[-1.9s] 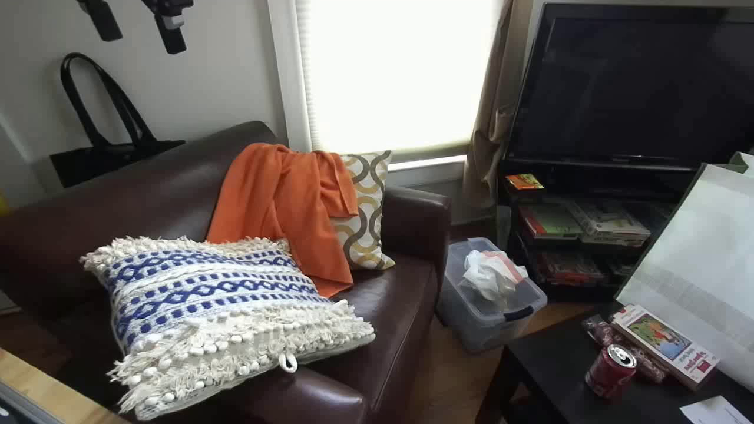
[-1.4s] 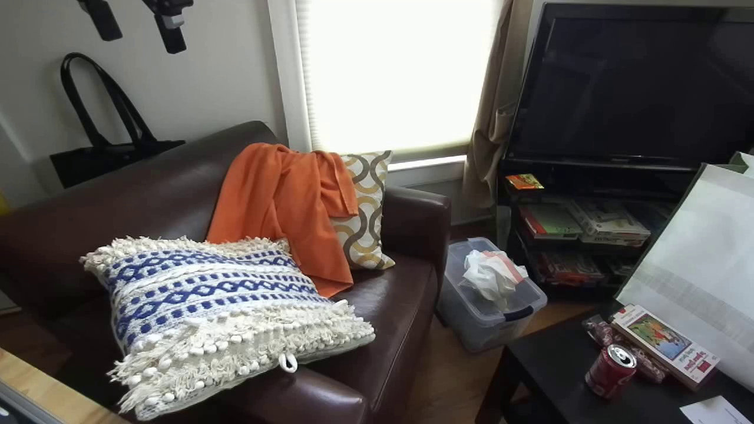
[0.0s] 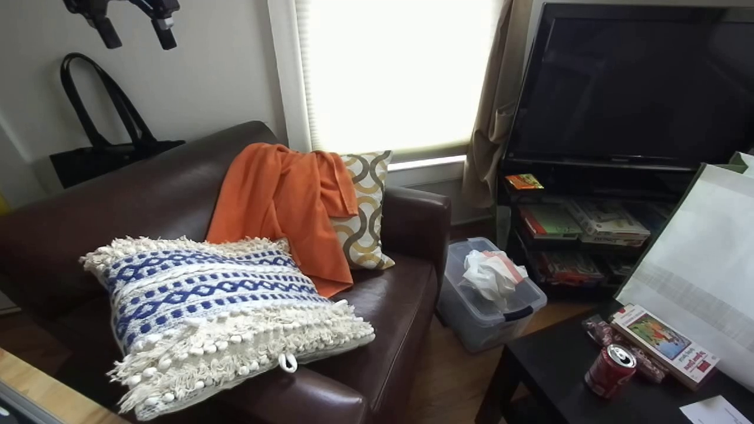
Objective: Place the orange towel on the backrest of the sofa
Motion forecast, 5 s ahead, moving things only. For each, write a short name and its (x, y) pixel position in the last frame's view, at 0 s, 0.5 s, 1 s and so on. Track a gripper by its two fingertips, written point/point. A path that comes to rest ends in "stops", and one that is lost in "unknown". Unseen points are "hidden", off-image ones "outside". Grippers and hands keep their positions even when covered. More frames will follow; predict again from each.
gripper: (171, 48)/(120, 48) (171, 53)/(123, 53) (171, 51)/(123, 51) (190, 56)/(147, 53) (207, 79)/(173, 77) (228, 104)/(198, 102) (244, 133)/(217, 131) (244, 149)/(218, 148) (250, 161)/(225, 160) (249, 170)/(228, 170) (240, 171)/(234, 171)

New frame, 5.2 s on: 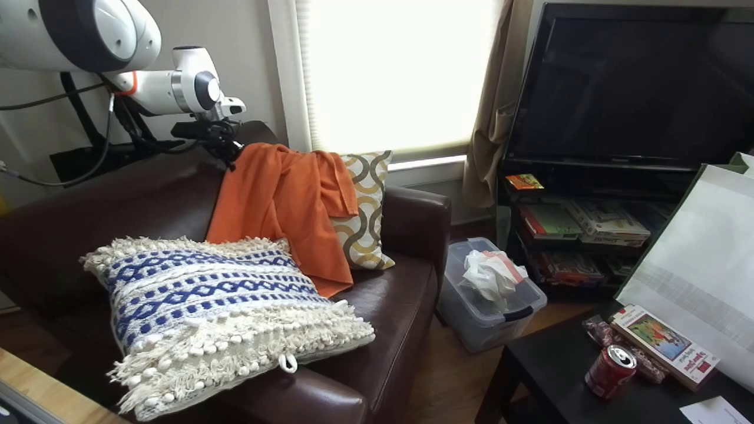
orange towel: (284, 210) (274, 200) (259, 180) (234, 169) (213, 163) (212, 163) (193, 154) (173, 144) (175, 155) (196, 175) (204, 183)
gripper: (233, 170)/(232, 170) (229, 136)/(228, 136) (200, 84)/(199, 84) (140, 42)/(138, 42) (117, 31)/(115, 31) (118, 31)/(116, 31) outside outside (66, 3)/(55, 5) (74, 13)/(34, 12) (111, 37)/(63, 34)

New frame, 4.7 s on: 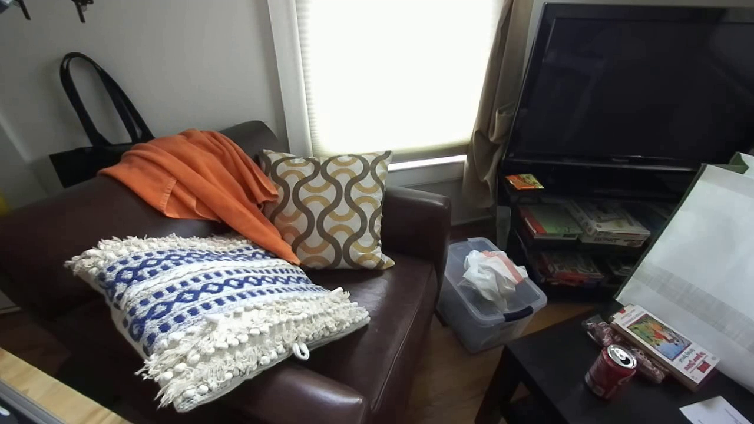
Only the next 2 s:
gripper: (83, 20)/(33, 18) (125, 41)/(78, 39) (127, 36)/(84, 32) (110, 38)/(79, 33) (100, 49)/(73, 46)

